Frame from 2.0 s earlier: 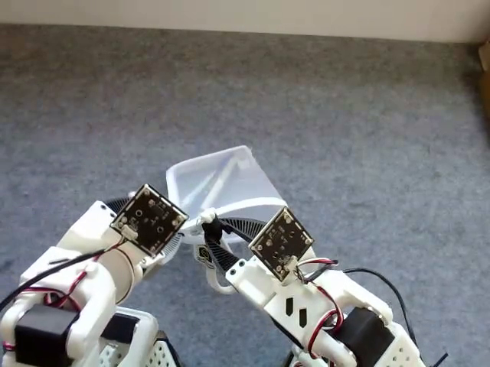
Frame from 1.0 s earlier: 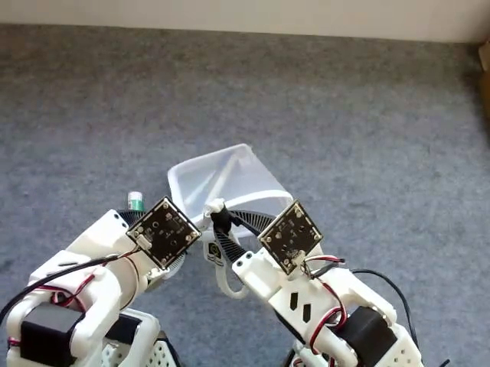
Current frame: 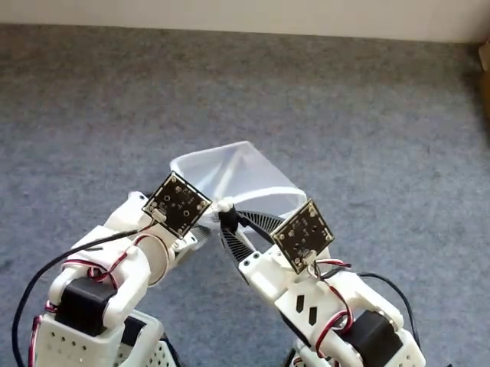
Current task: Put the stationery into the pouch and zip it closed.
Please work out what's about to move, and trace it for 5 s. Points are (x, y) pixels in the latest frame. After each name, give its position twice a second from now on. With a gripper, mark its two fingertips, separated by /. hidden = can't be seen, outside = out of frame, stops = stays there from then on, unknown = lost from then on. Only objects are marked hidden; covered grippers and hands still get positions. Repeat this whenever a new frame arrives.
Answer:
white mesh zipper pouch: (235, 188) (233, 183) (235, 185) (239, 186) (239, 184) (237, 180) (225, 187) (207, 191) (200, 193) stops
left gripper: (175, 190)/(212, 227) (171, 196)/(205, 224) (167, 205)/(213, 241) (188, 201)/(224, 239) (205, 198)/(228, 223) (207, 200)/(213, 210) (196, 214)/(201, 220) (180, 220)/(187, 225) (173, 222)/(181, 226) stops
right gripper: (220, 219)/(233, 211) (228, 216)/(240, 208) (235, 214)/(247, 206) (237, 216)/(249, 208) (237, 215)/(249, 208) (237, 215)/(249, 208) (238, 214)/(249, 207) (251, 205)/(259, 200) (243, 219)/(251, 211) (204, 252)/(221, 232) (186, 262)/(205, 238)

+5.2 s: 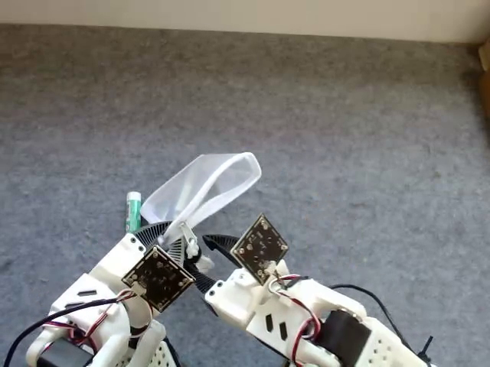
white mesh zipper pouch: (200, 192) (200, 192) (200, 192) (200, 192) (201, 192) (201, 193) (202, 193) (203, 194) (206, 195) (203, 186) (196, 171)
left gripper: (173, 222)/(181, 226) (173, 222)/(181, 226) (173, 222)/(181, 226) (173, 222)/(181, 226) (175, 223)/(183, 226) (177, 223)/(185, 227) (178, 222)/(186, 226) (179, 222)/(186, 227) (181, 223)/(188, 227) (176, 214)/(183, 218) (166, 199)/(175, 204)
right gripper: (184, 260)/(203, 236) (183, 262)/(199, 238) (182, 258)/(196, 238) (185, 256)/(195, 241) (194, 241)/(206, 230) (215, 220)/(225, 210) (234, 204)/(243, 194) (254, 192)/(264, 182) (279, 179)/(291, 170) (290, 174)/(308, 166) (291, 177)/(318, 169)

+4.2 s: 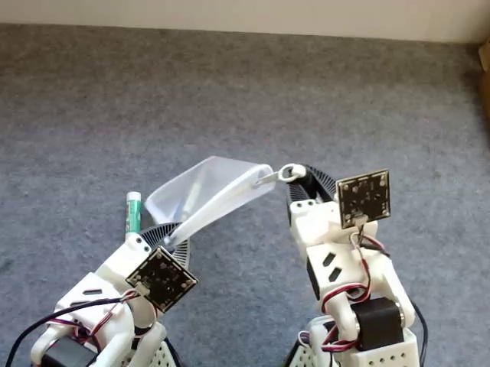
white mesh zipper pouch: (207, 196) (200, 180) (193, 165) (185, 149) (185, 150) (191, 166) (194, 175) (194, 176) (195, 175) (200, 172) (217, 172)
left gripper: (181, 223)/(188, 227) (172, 208)/(180, 213) (162, 193)/(171, 198) (152, 178)/(163, 183) (152, 180)/(162, 185) (158, 195)/(167, 199) (162, 204)/(170, 207) (162, 205)/(170, 208) (157, 199)/(173, 205) (144, 182)/(180, 195) (162, 169)/(203, 184)
right gripper: (289, 173)/(302, 164) (290, 175)/(312, 167) (291, 178)/(322, 170) (292, 180)/(332, 174) (286, 183)/(326, 174) (253, 186)/(292, 172) (231, 179)/(261, 165) (230, 170)/(248, 162) (234, 177)/(246, 173) (242, 206)/(253, 202) (243, 234)/(254, 228)

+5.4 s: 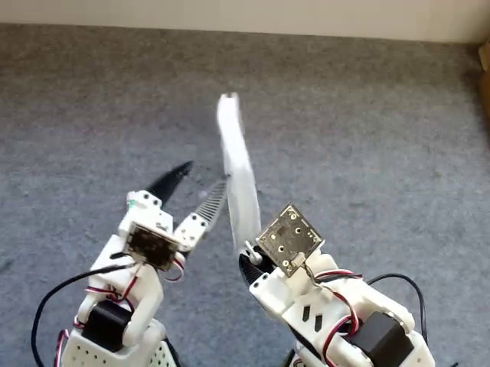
white mesh zipper pouch: (239, 175) (288, 206) (288, 206) (288, 206) (288, 206) (288, 206) (286, 205) (277, 202) (273, 202) (275, 205) (277, 207)
left gripper: (193, 161)/(229, 174) (221, 179)/(253, 200) (185, 204)/(230, 234) (186, 205)/(237, 236) (201, 216)/(247, 250) (208, 211)/(248, 239) (213, 205)/(246, 228) (215, 206)/(230, 217) (214, 207)/(222, 216) (212, 208)/(227, 220) (209, 209)/(231, 225)
right gripper: (240, 255)/(251, 248) (240, 255)/(251, 248) (253, 243)/(263, 238) (253, 243)/(264, 238) (253, 243)/(264, 238) (253, 243)/(264, 238) (253, 243)/(264, 238) (256, 250)/(267, 244) (266, 254)/(277, 248) (279, 253)/(290, 247) (292, 252)/(303, 246)

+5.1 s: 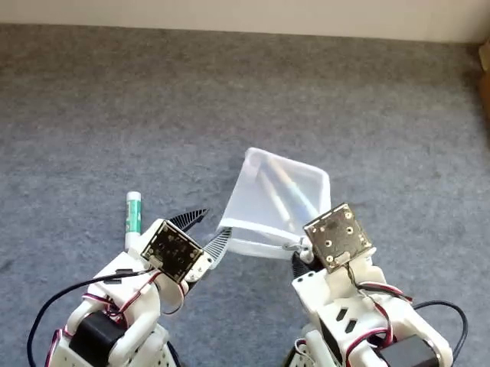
white mesh zipper pouch: (277, 207) (270, 209) (226, 188) (147, 167) (75, 170) (27, 199) (20, 203) (15, 206) (15, 206) (15, 206) (50, 185)
green and white glue stick: (133, 222) (133, 222) (133, 222) (133, 222) (133, 222) (133, 222) hidden hidden (143, 219) (172, 216) (225, 209)
left gripper: (209, 209)/(232, 226) (211, 208)/(222, 221) (170, 188)/(177, 198) (87, 179)/(97, 186) (32, 182)/(44, 188) outside outside outside outside outside (0, 220)/(4, 216)
right gripper: (295, 252)/(305, 246) (285, 255)/(296, 249) (282, 250)/(313, 239) (265, 234)/(305, 221) (222, 225)/(257, 211) (163, 232)/(191, 216) (140, 233)/(166, 219) (123, 231)/(146, 220) (134, 222)/(149, 216) (163, 216)/(180, 210) (216, 209)/(234, 205)

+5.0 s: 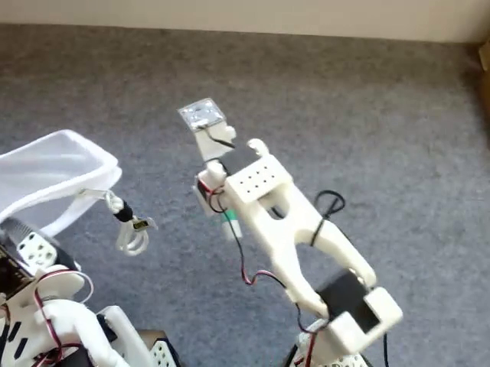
white mesh zipper pouch: (50, 185) (106, 177) (163, 168) (172, 170) (177, 170) (180, 170) stops
green and white glue stick: (225, 209) (255, 204) (285, 199) (299, 163) (261, 137) (221, 125) (181, 122) (176, 129) (172, 136) hidden hidden
left gripper: (0, 220)/(4, 216) (49, 189)/(54, 190) (97, 158)/(104, 164) (115, 157)/(123, 161) (120, 158)/(128, 162) (123, 159)/(131, 163) stops
right gripper: (216, 209)/(234, 205) (245, 203)/(264, 198) (274, 197)/(295, 192) (287, 157)/(313, 151) (248, 133)/(278, 123) (208, 122)/(239, 110) (168, 119)/(197, 106) (163, 128)/(191, 114) (158, 136)/(185, 122) (176, 157)/(210, 133) (192, 187)/(231, 157)

